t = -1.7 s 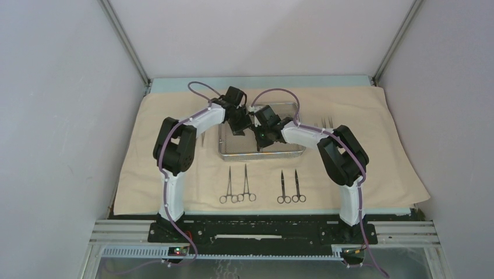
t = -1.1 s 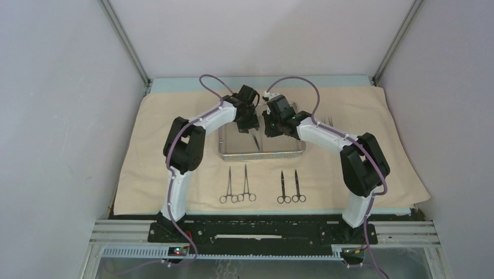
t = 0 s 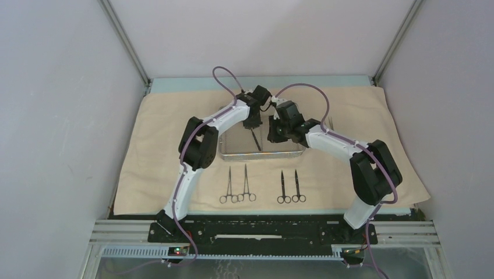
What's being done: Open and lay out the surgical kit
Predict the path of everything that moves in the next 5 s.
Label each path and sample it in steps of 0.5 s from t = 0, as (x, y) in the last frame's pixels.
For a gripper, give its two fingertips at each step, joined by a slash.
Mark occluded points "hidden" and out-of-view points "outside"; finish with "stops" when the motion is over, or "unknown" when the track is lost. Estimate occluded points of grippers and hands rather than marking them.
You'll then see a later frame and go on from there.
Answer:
robot's right gripper: (269, 138)/(270, 138) (270, 139)/(271, 139) (266, 140)/(268, 140) (267, 139)/(269, 139) (269, 139)/(271, 139) (266, 142)/(269, 142) (257, 144)/(262, 143) (252, 145)/(261, 144) (253, 144)/(258, 143) (256, 142)/(256, 142) (258, 141)/(258, 141)

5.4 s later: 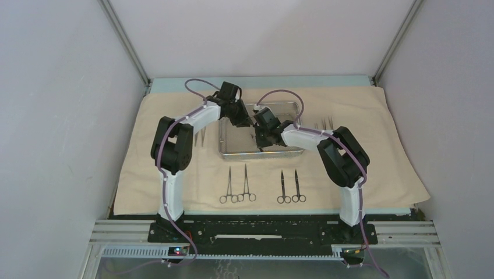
robot's left gripper: (250, 125)/(253, 124) (252, 131)/(253, 130) (252, 131)/(252, 131) (252, 133)/(253, 133) (252, 133)/(253, 133) (251, 137)/(252, 137) (250, 138)/(251, 138) (243, 135)/(243, 135) (234, 136)/(235, 136) stops
robot's right gripper: (259, 144)/(259, 144) (259, 145)/(259, 145) (260, 145)/(260, 145) (260, 145)/(260, 145) (260, 145)/(260, 145) (260, 145)/(260, 145) (260, 145)/(260, 145) (251, 148)/(251, 148) (243, 151)/(243, 151) (252, 139)/(255, 138) (255, 140)/(262, 140)

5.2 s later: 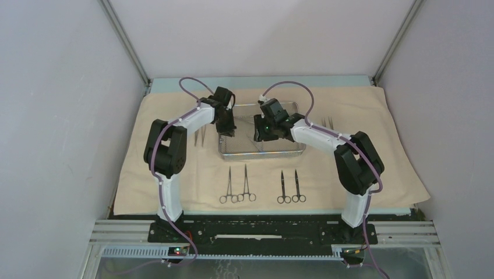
robot's left gripper: (232, 135)/(233, 135) (233, 139)/(234, 139) (234, 136)/(235, 136) (233, 134)/(235, 133) (234, 131)/(236, 131) (236, 128)/(238, 128) (237, 128)/(238, 127) (241, 132)/(243, 132) (245, 131)/(247, 130) (245, 134)/(246, 133) (243, 135)/(245, 134)
robot's right gripper: (255, 139)/(263, 138) (260, 145)/(272, 143) (258, 141)/(273, 138) (262, 144)/(277, 140) (257, 136)/(267, 133) (256, 145)/(260, 143) (258, 148)/(259, 148) (257, 148)/(257, 148) stops

